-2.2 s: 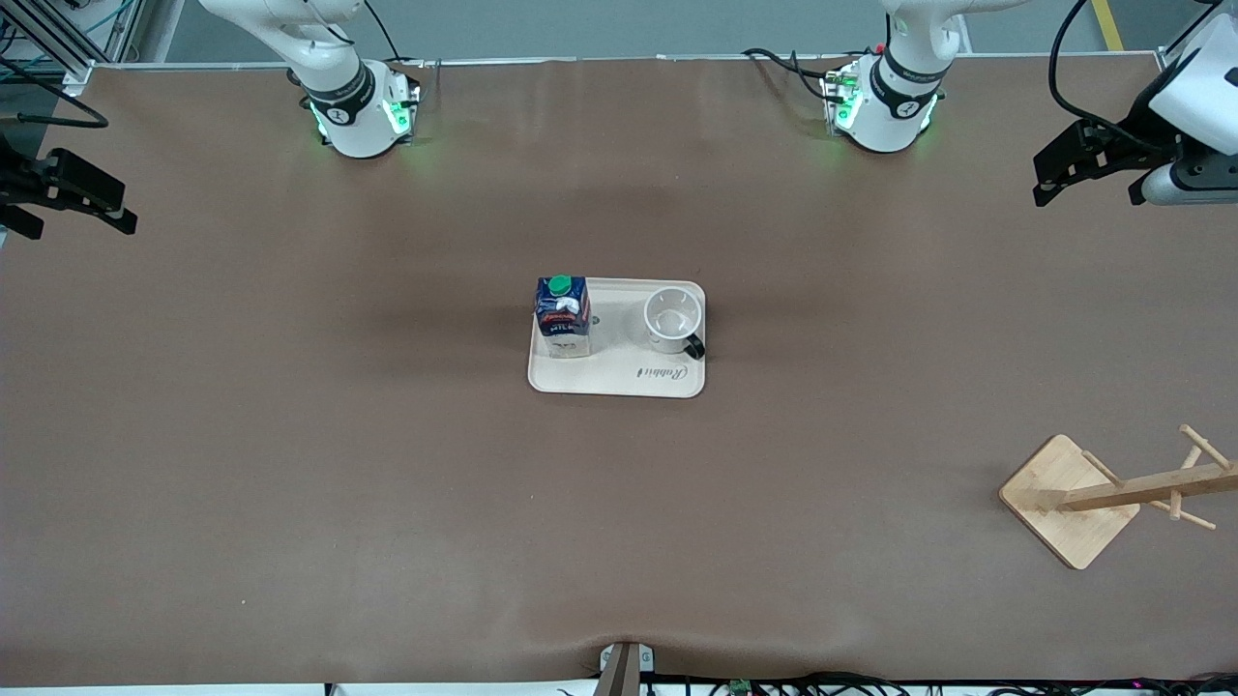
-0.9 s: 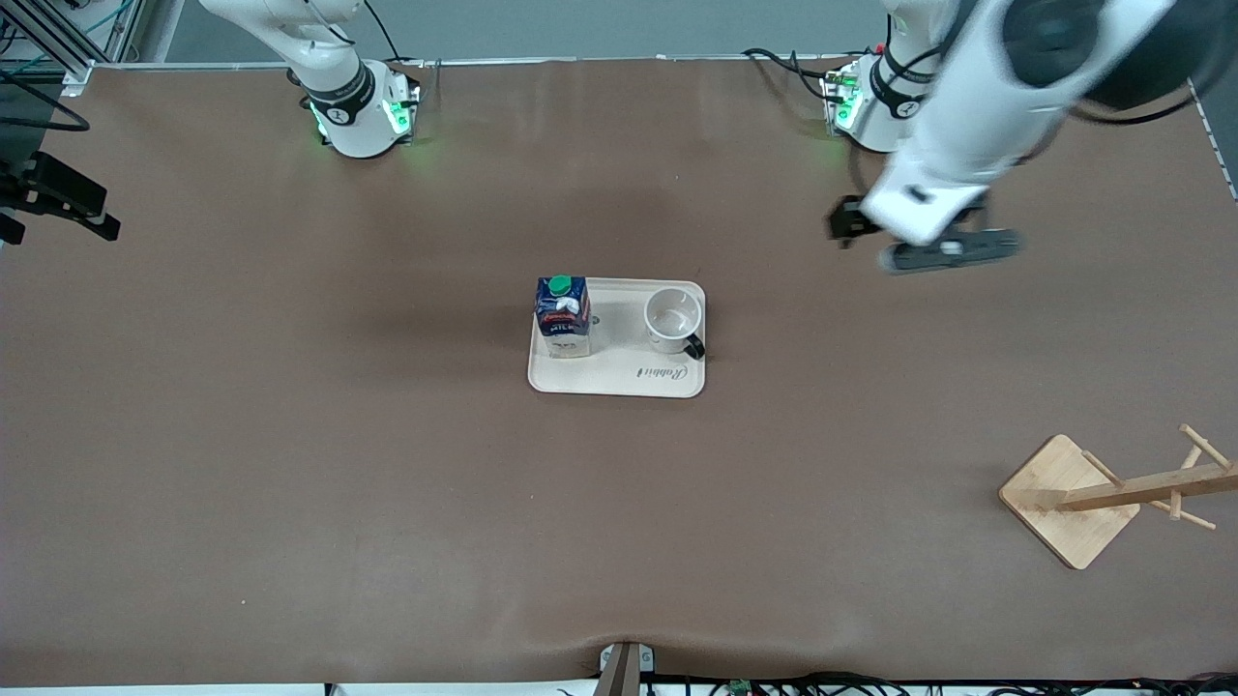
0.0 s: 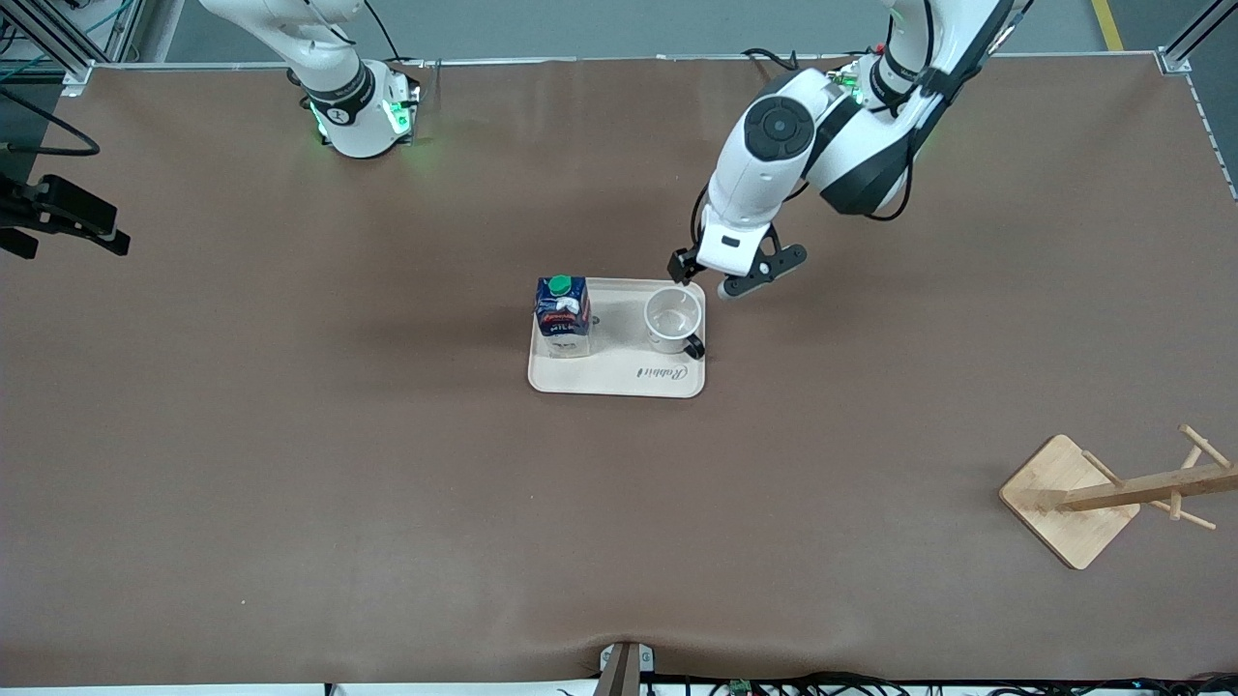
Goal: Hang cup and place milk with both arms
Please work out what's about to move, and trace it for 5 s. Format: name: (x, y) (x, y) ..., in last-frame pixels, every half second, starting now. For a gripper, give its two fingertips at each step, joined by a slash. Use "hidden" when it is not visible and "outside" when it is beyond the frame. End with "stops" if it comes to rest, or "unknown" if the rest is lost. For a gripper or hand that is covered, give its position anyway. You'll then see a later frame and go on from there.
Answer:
white smiley mug: (673, 319) (673, 319) (676, 327) (706, 349) (827, 362) (958, 376) (1050, 375) (1132, 374) (1166, 383) (1182, 398) (1172, 421)
robot's left gripper: (683, 280)/(726, 259) (681, 311)/(710, 291) (688, 314)/(692, 312) (709, 330)/(713, 328) (852, 351)/(857, 350) (994, 372)/(999, 372) (1103, 379)/(1109, 381) (1185, 378)/(1191, 380) (1218, 385)/(1225, 387) (1236, 401)/outside (1210, 408)/outside
robot's right gripper: (39, 250)/(124, 247) (36, 251)/(122, 248) (19, 248)/(106, 247) (26, 250)/(112, 249) (113, 281)/(192, 274) (143, 301)/(219, 291) (227, 333)/(291, 322) (327, 313)/(390, 310) (452, 285)/(514, 290) (511, 274)/(569, 280) (528, 275)/(585, 282)

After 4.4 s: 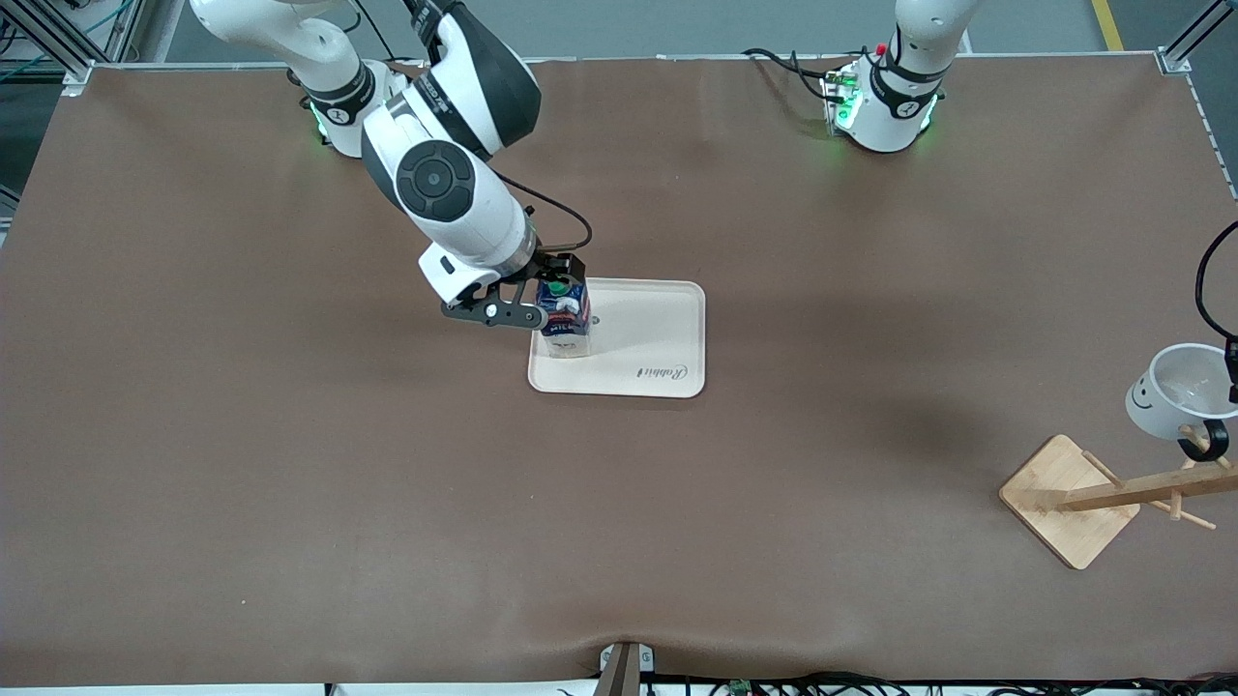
white smiley mug: (1184, 394) (1174, 417) (1164, 440) (1155, 458) stops
blue milk carton: (563, 315) (563, 315) (563, 315) (564, 315) (565, 315) (567, 315) (563, 322) (504, 332) (429, 336) (357, 339) (285, 342)
robot's left gripper: (1236, 397)/outside (1216, 408)/outside (1171, 397)/outside (1146, 364)/outside (1125, 338)/(1221, 336) (1063, 305)/(1146, 305) (1035, 292)/(1120, 292) (1043, 265)/(1130, 263) stops
robot's right gripper: (509, 274)/(567, 281) (524, 274)/(582, 280) (526, 284)/(582, 290) (530, 286)/(587, 292) (536, 292)/(591, 298) (543, 297)/(591, 302) (547, 303)/(582, 310) (477, 300)/(510, 314) (384, 318)/(420, 330) (245, 334)/(279, 346) (216, 333)/(249, 342)

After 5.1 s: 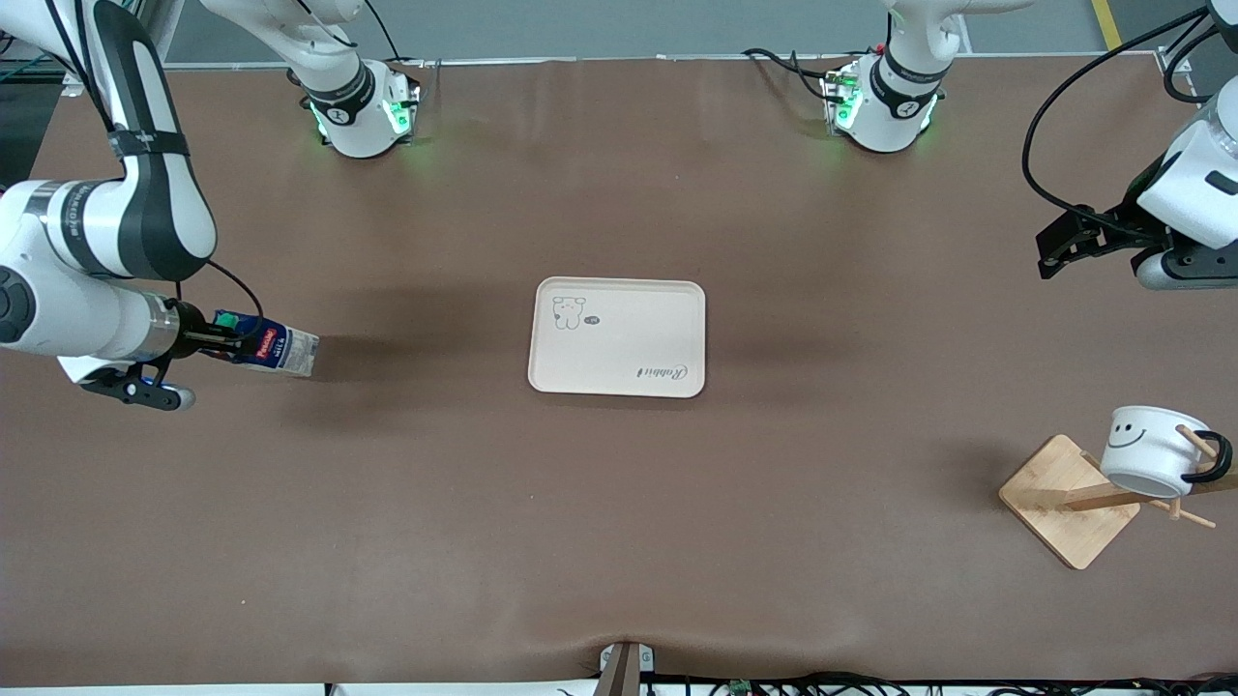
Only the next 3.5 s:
robot's left gripper: (1045, 272)/(1130, 270) (1040, 271)/(1124, 271) (1031, 260)/(1113, 263) (1037, 252)/(1119, 255) (1042, 249)/(1125, 251) (1052, 231)/(1136, 232) (1076, 196)/(1161, 196) (1048, 194)/(1134, 197)
robot's right gripper: (218, 334)/(251, 343) (216, 329)/(247, 335) (215, 324)/(257, 333) (201, 312)/(255, 324) (120, 320)/(188, 329) (28, 336)/(112, 344) (33, 265)/(116, 261) (33, 210)/(120, 203)

